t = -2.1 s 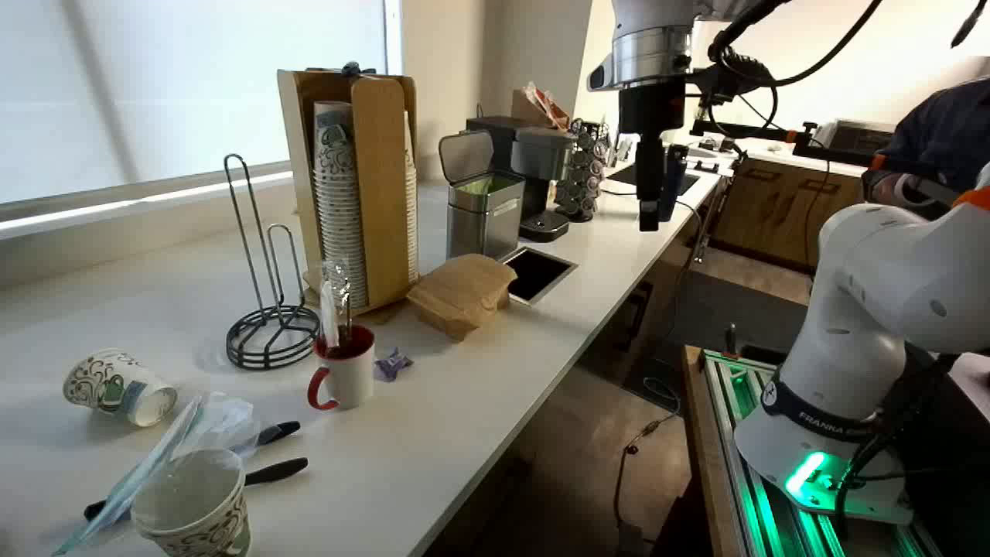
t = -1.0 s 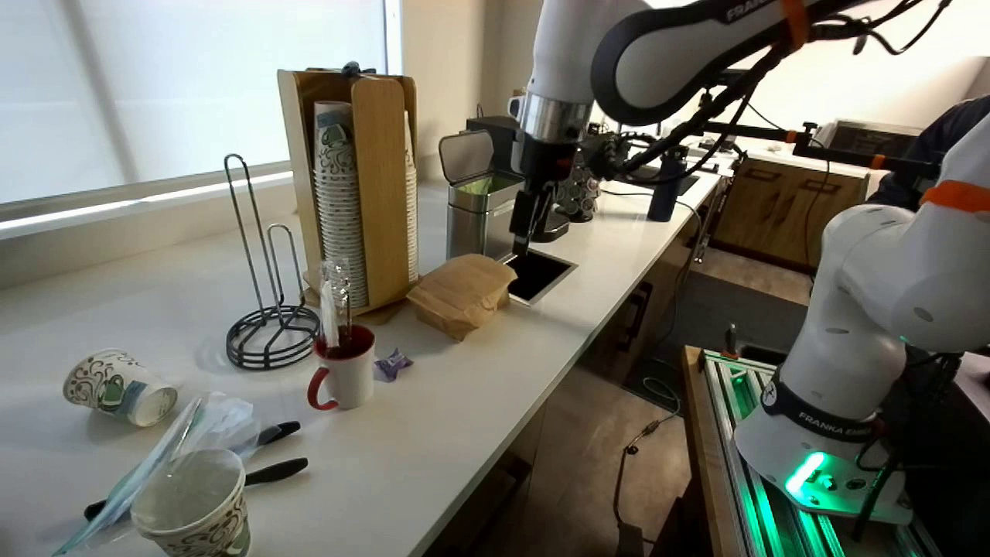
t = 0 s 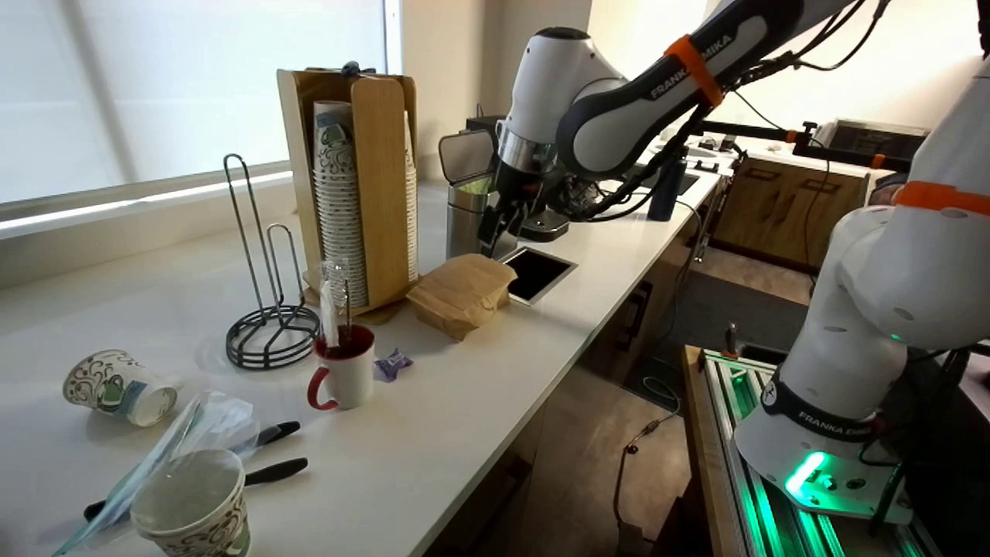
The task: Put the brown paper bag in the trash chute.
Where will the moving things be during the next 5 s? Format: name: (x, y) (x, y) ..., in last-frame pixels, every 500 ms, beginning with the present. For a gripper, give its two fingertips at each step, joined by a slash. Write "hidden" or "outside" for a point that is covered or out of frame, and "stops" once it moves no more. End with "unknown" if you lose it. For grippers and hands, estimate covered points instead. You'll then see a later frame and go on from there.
brown paper bag: (461, 294) (461, 294) (461, 294) (461, 294) (462, 294) (465, 296) (468, 298) (472, 299) (474, 293) (499, 291) (536, 293)
gripper: (511, 234)/(488, 255) (492, 236)/(468, 256) (472, 265)/(448, 282) (452, 267)/(425, 281) (432, 290)/(405, 307) (437, 287)/(413, 307) (450, 296)/(429, 322) (450, 303)/(431, 327) (447, 309)/(440, 316) (478, 302)/(477, 302) (512, 304)/(512, 304)

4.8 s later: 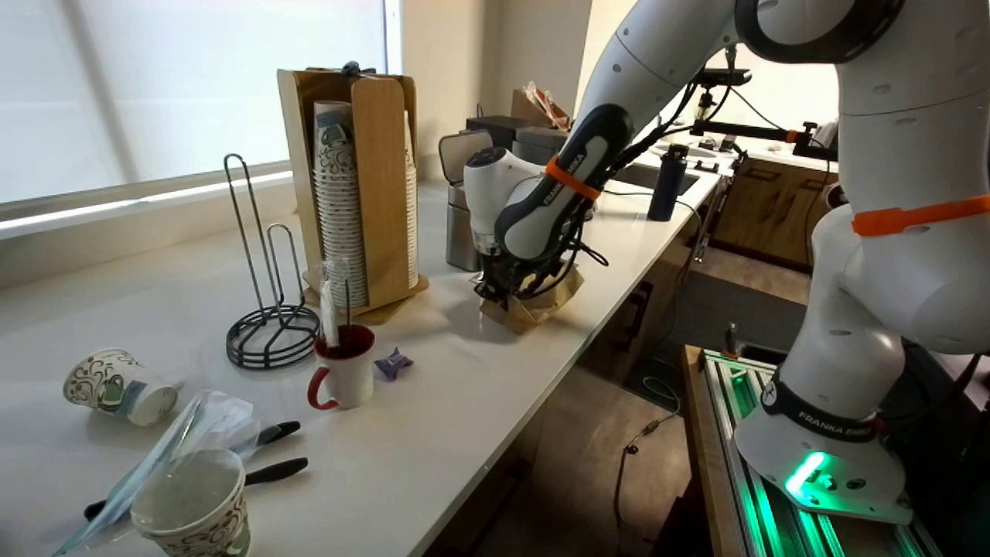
brown paper bag: (531, 294) (544, 290) (565, 283) (546, 267) (513, 275) (518, 279) (553, 272) (542, 263) (522, 271) (521, 275) (531, 268)
gripper: (506, 307)/(506, 307) (510, 300)/(510, 300) (531, 282)/(531, 282) (520, 256)/(519, 256) (476, 276)/(476, 276) (474, 294)/(473, 294) (538, 273)/(537, 273) (523, 264)/(523, 264) (491, 278)/(491, 278) (505, 286)/(505, 286) (514, 287)/(511, 288)

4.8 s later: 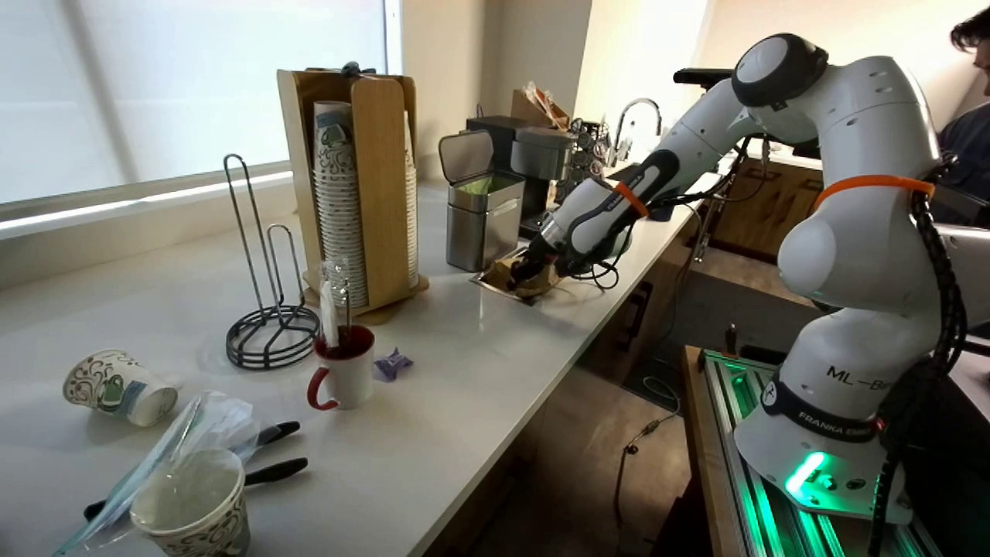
brown paper bag: (524, 272) (540, 263) (549, 257) (549, 257) (552, 257) (552, 258) (546, 265) (541, 272) (541, 275) stops
gripper: (510, 289)/(510, 289) (523, 271)/(511, 269) (524, 234)/(504, 228) (547, 240)/(526, 234) (573, 245)/(550, 240) (566, 248)/(543, 245) (537, 259)/(517, 255) (512, 273)/(493, 271) (517, 289)/(497, 291) (517, 287)/(496, 287) (528, 245)/(508, 239)

